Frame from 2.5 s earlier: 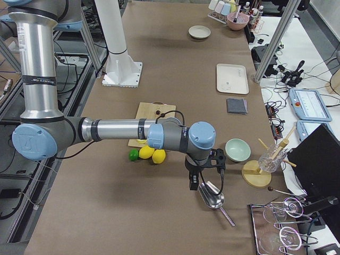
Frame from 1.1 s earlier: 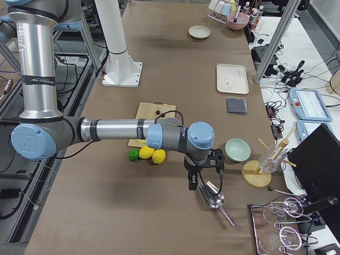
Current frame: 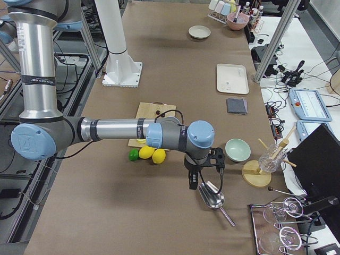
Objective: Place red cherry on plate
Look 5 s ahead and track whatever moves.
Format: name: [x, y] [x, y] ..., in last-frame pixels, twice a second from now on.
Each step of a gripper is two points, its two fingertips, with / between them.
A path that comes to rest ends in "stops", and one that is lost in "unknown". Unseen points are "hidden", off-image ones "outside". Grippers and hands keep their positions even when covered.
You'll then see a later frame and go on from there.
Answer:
round cream plate: [199, 32] [199, 32] [199, 32] [199, 32] [199, 32] [199, 32] [199, 32] [199, 32] [199, 32] [202, 29] [204, 26]
robot's left gripper: outside outside outside outside outside [199, 7]/[197, 11] [201, 21]/[200, 25] [200, 23]/[198, 28] [199, 24]/[198, 28] [199, 27]/[199, 27] [202, 22]/[202, 22]
robot's right gripper: [191, 166]/[192, 186] [191, 165]/[192, 185] [191, 165]/[192, 185] [193, 164]/[194, 183] [194, 163]/[194, 183] [193, 163]/[194, 183] [194, 163]/[194, 183] [196, 161]/[196, 181] [197, 159]/[198, 179] stops

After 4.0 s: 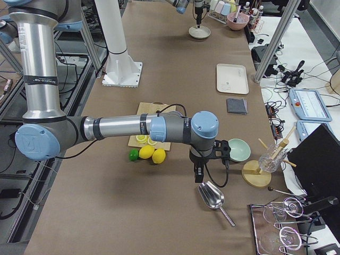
round cream plate: [199, 32] [202, 29] [204, 26] [207, 23] [204, 37] [200, 52] [196, 62] [192, 68] [187, 73] stops
robot's left gripper: [199, 24]/[198, 28] [199, 27]/[199, 27] [203, 22]/[203, 22] [207, 19]/[207, 19] [208, 31]/[208, 31] [201, 46]/[202, 46] [193, 57]/[193, 58] [189, 63]/[189, 63] [185, 66]/[186, 66] [186, 63]/[186, 66] [193, 53]/[193, 58]
robot's right gripper: [197, 159]/[198, 179] [197, 159]/[197, 179] [198, 157]/[199, 177] [200, 153]/[201, 172] [201, 135]/[202, 153] [199, 115]/[197, 131] [195, 104]/[191, 118] [188, 103]/[183, 115] [179, 102]/[174, 114] [172, 103]/[168, 113] [166, 104]/[161, 114]

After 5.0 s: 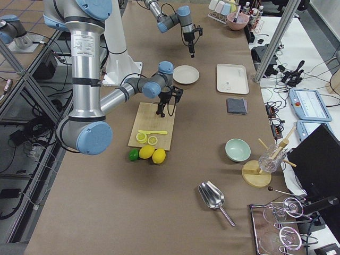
pair of dark red cherries: [160, 114] [161, 113] [162, 112] [167, 104] [176, 88] [184, 76] [184, 73] [183, 73] [181, 73] stops
robot's left gripper: [193, 54]/[193, 58] [194, 53]/[193, 57] [194, 53]/[194, 57] [201, 47]/[199, 52] [208, 36]/[207, 41] [208, 24]/[208, 29] [207, 12]/[206, 17] [205, 7]/[204, 13] [204, 5]/[203, 10] outside outside
robot's right gripper: [166, 104]/[161, 114] [162, 107]/[158, 116] [159, 112]/[158, 113] [162, 108]/[162, 108] [173, 88]/[173, 89] [182, 76]/[182, 76] [182, 72]/[182, 73] [180, 72]/[180, 74] [191, 69]/[190, 76] [204, 95]/[204, 106] [204, 138]/[207, 154]

